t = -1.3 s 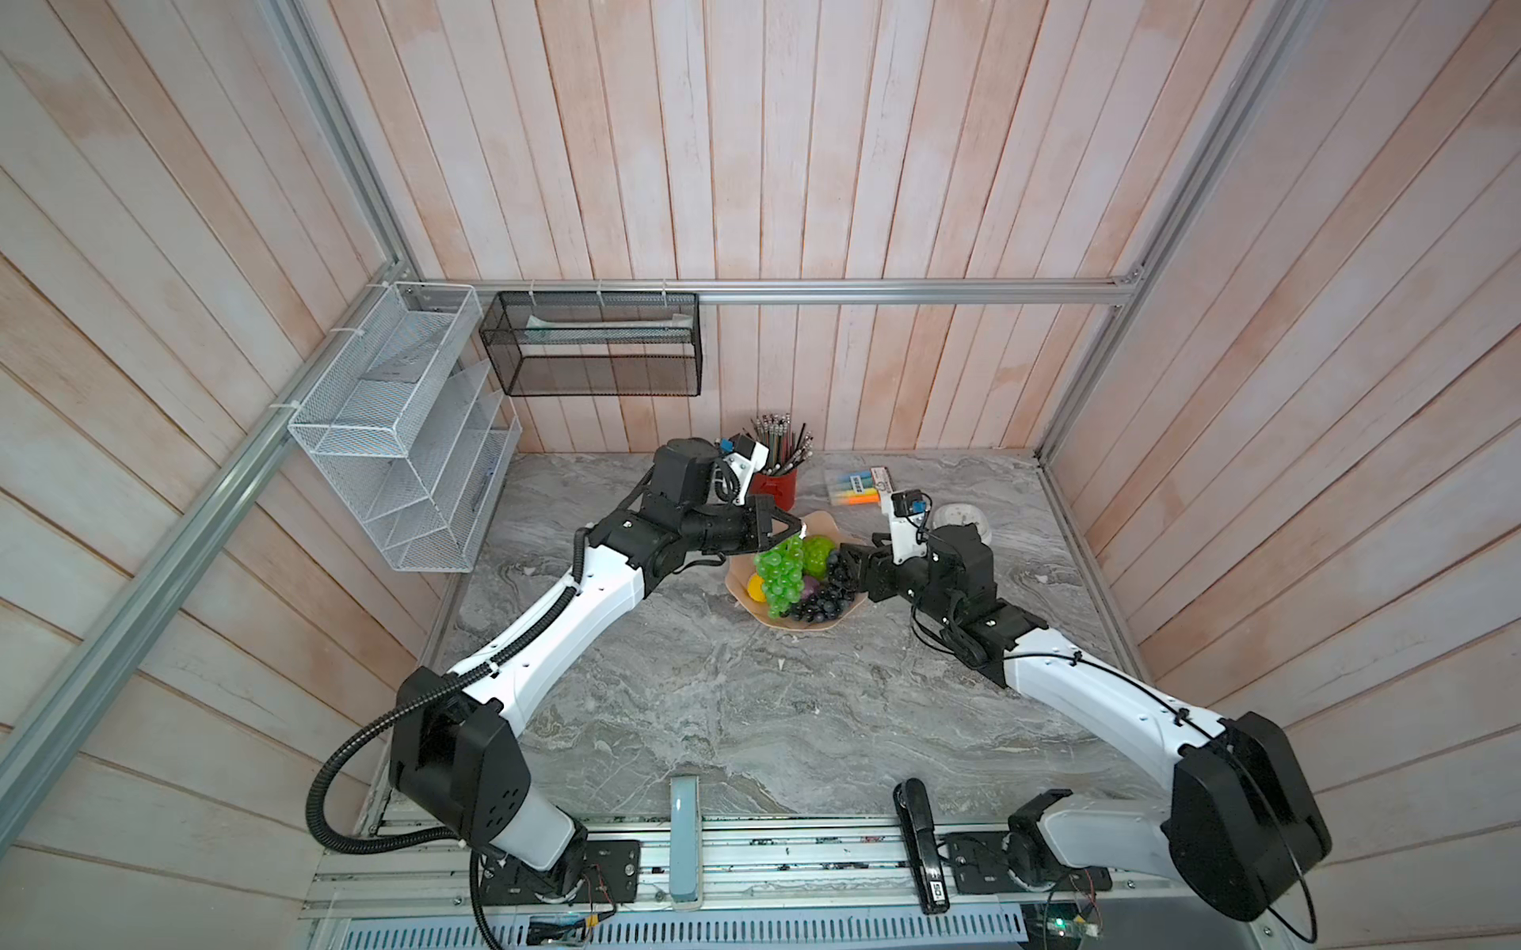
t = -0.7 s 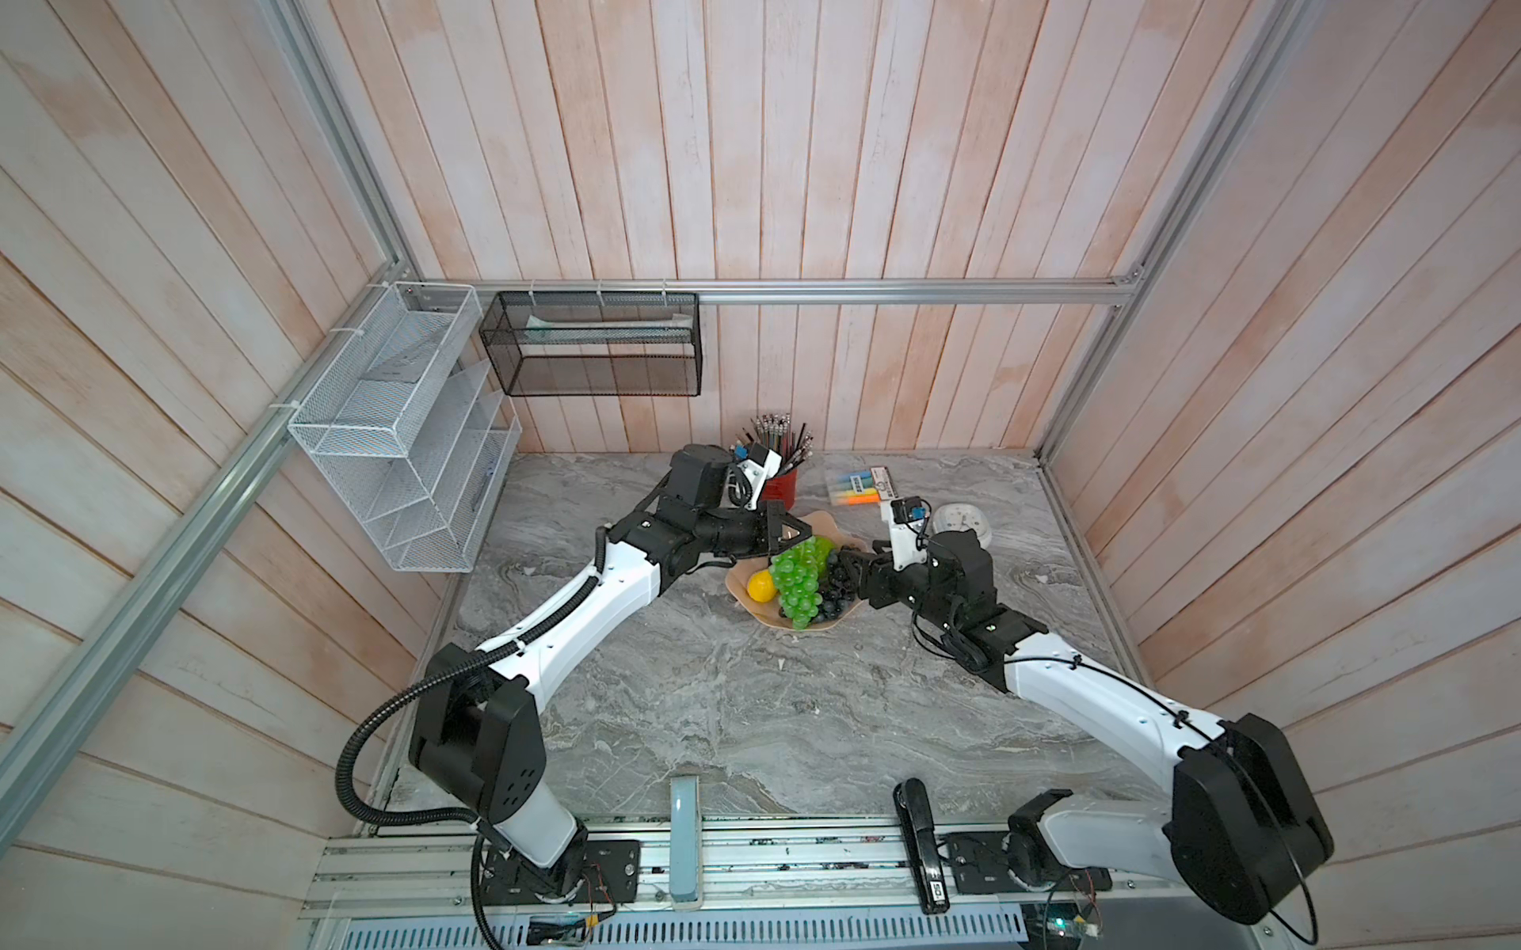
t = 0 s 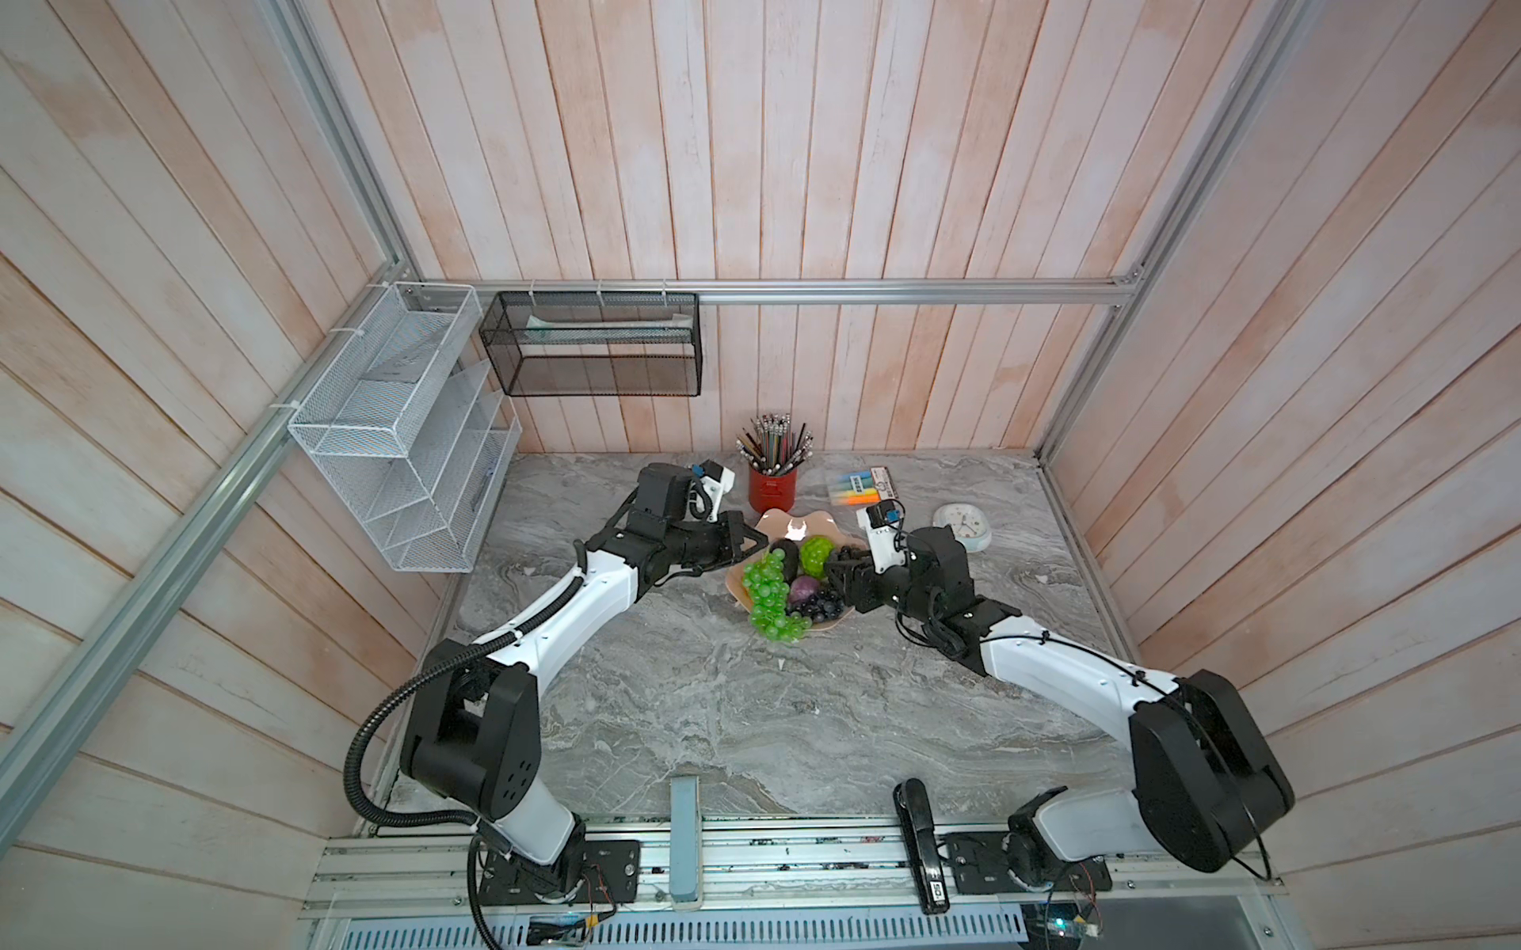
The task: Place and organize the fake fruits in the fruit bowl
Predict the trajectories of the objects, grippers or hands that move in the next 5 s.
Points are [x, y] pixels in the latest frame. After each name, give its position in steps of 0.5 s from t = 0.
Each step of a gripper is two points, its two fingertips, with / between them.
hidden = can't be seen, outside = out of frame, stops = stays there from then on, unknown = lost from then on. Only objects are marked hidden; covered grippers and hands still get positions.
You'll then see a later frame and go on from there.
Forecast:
green grape bunch: [770, 596] [766, 577] stops
right gripper: [827, 558]/[827, 582] [817, 564]/[819, 587] [809, 572]/[812, 594] [789, 588]/[796, 607] [779, 587]/[789, 605] [775, 587]/[784, 603] [781, 586]/[790, 603] [790, 584]/[797, 603] [797, 582]/[804, 602] [813, 585]/[818, 606] [813, 593]/[818, 610]

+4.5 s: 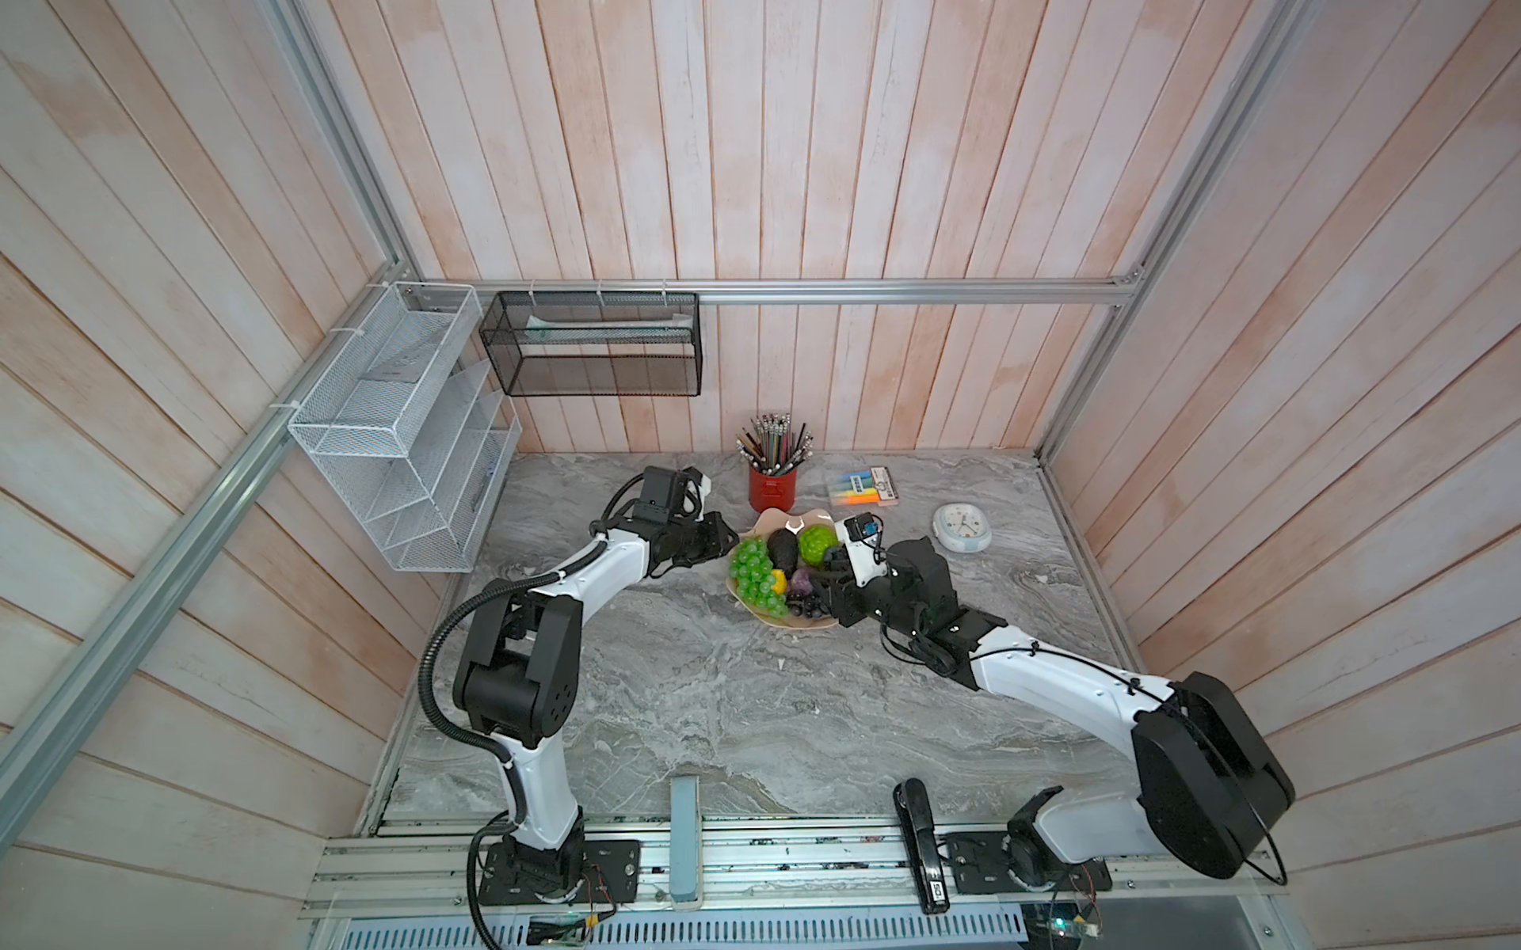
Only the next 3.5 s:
left gripper: [739, 534]/[732, 549] [753, 542]/[746, 555] [748, 542]/[741, 556] [745, 563]/[738, 575] [749, 557]/[742, 570] [695, 533]/[692, 562] [628, 560]/[635, 601] [616, 582]/[627, 622]
right gripper: [813, 584]/[818, 606] [813, 592]/[818, 610] [812, 594]/[817, 610] [807, 593]/[812, 610] [807, 583]/[812, 603] [878, 541]/[878, 572] [965, 537]/[957, 579] [977, 577]/[965, 617]

